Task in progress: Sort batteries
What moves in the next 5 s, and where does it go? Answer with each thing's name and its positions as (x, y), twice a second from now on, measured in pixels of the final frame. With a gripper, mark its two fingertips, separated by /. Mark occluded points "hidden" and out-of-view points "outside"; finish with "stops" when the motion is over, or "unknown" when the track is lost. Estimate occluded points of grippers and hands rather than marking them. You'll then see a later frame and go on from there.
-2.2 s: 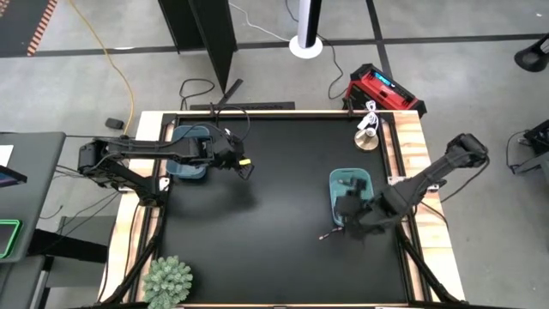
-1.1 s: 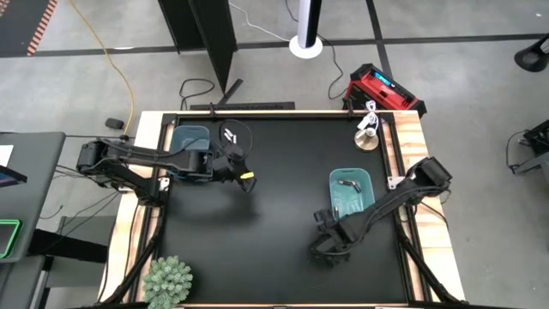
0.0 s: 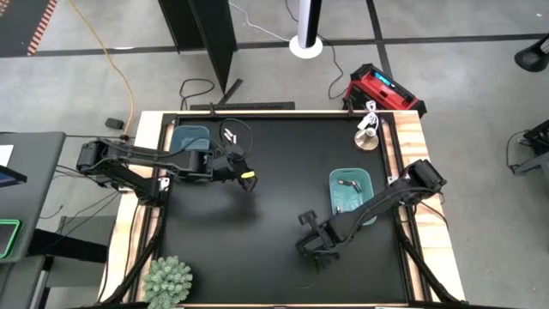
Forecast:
left gripper: (240, 185)/(241, 176) (240, 185)/(241, 176) (240, 185)/(241, 176) (240, 185)/(241, 176) (239, 177)/(238, 168) (237, 164)/(232, 154) (235, 150)/(226, 141) (236, 148)/(226, 137) stops
right gripper: (323, 239)/(326, 234) (329, 224)/(330, 220) (345, 201)/(346, 197) (343, 199)/(344, 192) (335, 198)/(337, 189) (324, 196)/(325, 187) (313, 195)/(314, 185) (309, 197)/(310, 187) stops

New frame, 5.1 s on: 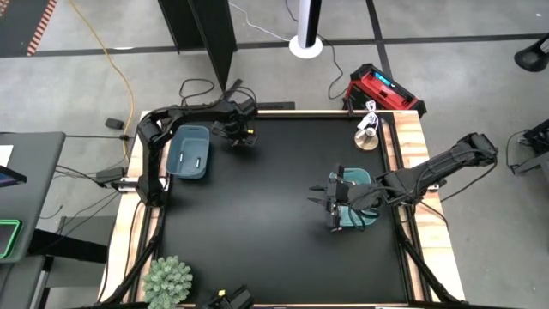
light silver battery: (235, 141) (236, 142) hidden hidden hidden hidden hidden (193, 153) (189, 152) (186, 151) (184, 151)
left gripper: (233, 146)/(230, 136) (234, 145)/(230, 138) (235, 143)/(231, 140) (231, 143)/(227, 140) (222, 144)/(219, 140) (212, 145)/(209, 142) (195, 153)/(191, 150) (197, 154)/(186, 149) (212, 149)/(202, 143) (227, 144)/(217, 138) (231, 142)/(222, 135)

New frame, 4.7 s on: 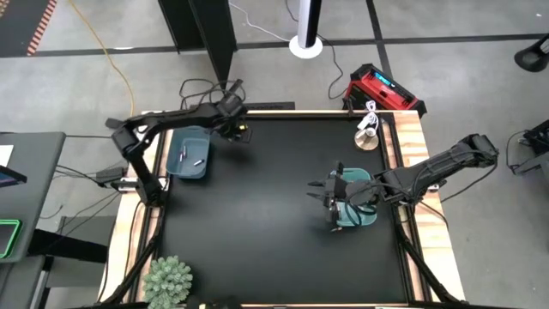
left gripper: (233, 142)/(223, 136) (230, 142)/(222, 134) (230, 141)/(222, 133) (230, 141)/(222, 134) (230, 142)/(222, 134) (229, 142)/(223, 134) (228, 142)/(223, 134) (229, 142)/(224, 135) (230, 142)/(226, 137) (231, 142)/(228, 139) (223, 145)/(217, 141)

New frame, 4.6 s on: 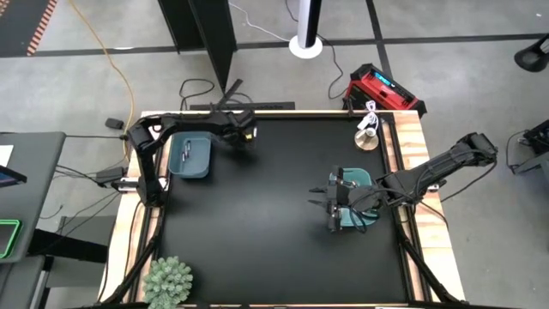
white battery: (255, 132) (263, 133) (272, 133) (281, 134) (290, 134) (298, 134) hidden hidden hidden hidden hidden
left gripper: (232, 142)/(228, 139) (220, 146)/(214, 142) (209, 149)/(201, 145) (207, 150)/(197, 145) (243, 144)/(237, 136) (252, 146)/(247, 134) (246, 153)/(242, 142) (237, 163)/(232, 155) (228, 168)/(223, 160) (225, 167)/(220, 159) (224, 166)/(220, 159)
right gripper: (308, 201)/(309, 191) (308, 201)/(308, 191) (307, 201)/(308, 191) (307, 200)/(308, 190) (306, 196)/(307, 186) (308, 168)/(311, 158) (310, 151)/(314, 142) (313, 147)/(318, 138) (319, 143)/(324, 135) (322, 141)/(327, 134) (323, 140)/(326, 134)

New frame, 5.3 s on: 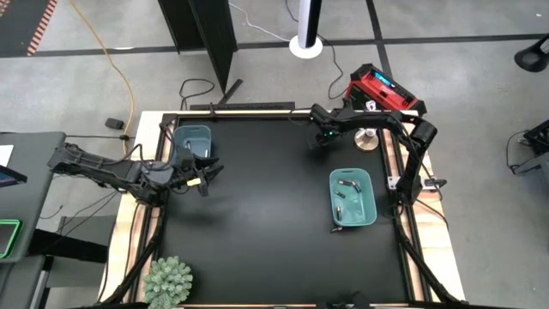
white battery: hidden (269, 153) (241, 150) hidden hidden hidden hidden hidden hidden hidden hidden
left gripper: (224, 166)/(220, 159) (224, 166)/(219, 158) (223, 162)/(218, 154) (217, 158)/(213, 149) (211, 155)/(207, 145) (211, 156)/(207, 146) (209, 161)/(206, 151) (204, 164)/(202, 153) (199, 165)/(197, 153) (196, 167)/(196, 155) (196, 171)/(199, 157)
right gripper: (323, 139)/(325, 135) (284, 149)/(286, 145) (239, 152)/(239, 149) (205, 155)/(205, 152) (184, 161)/(184, 158) (184, 162)/(184, 157) (184, 163)/(183, 154) (180, 161)/(180, 152) (177, 159)/(177, 150) (190, 152)/(191, 142) (212, 142)/(213, 131)

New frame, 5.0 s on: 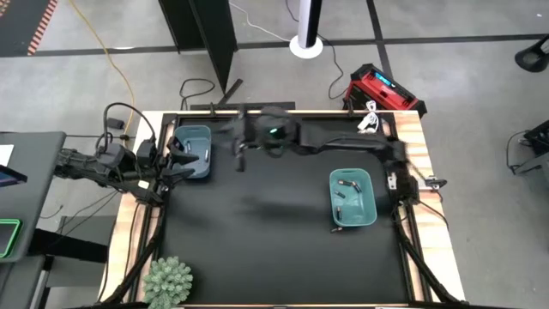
left gripper: (196, 171)/(199, 157) (208, 172)/(210, 159) (233, 181)/(233, 170) (238, 183)/(238, 172) (242, 185)/(242, 174) (246, 187)/(246, 176) stops
right gripper: (212, 142)/(213, 131) (273, 150)/(272, 138) (312, 208)/(311, 197) (319, 217)/(321, 207) (327, 225)/(330, 216) (334, 234)/(339, 226) (335, 233)/(339, 226) (333, 233)/(337, 227) (332, 233)/(335, 228) (338, 231)/(341, 227) (357, 243)/(361, 241)

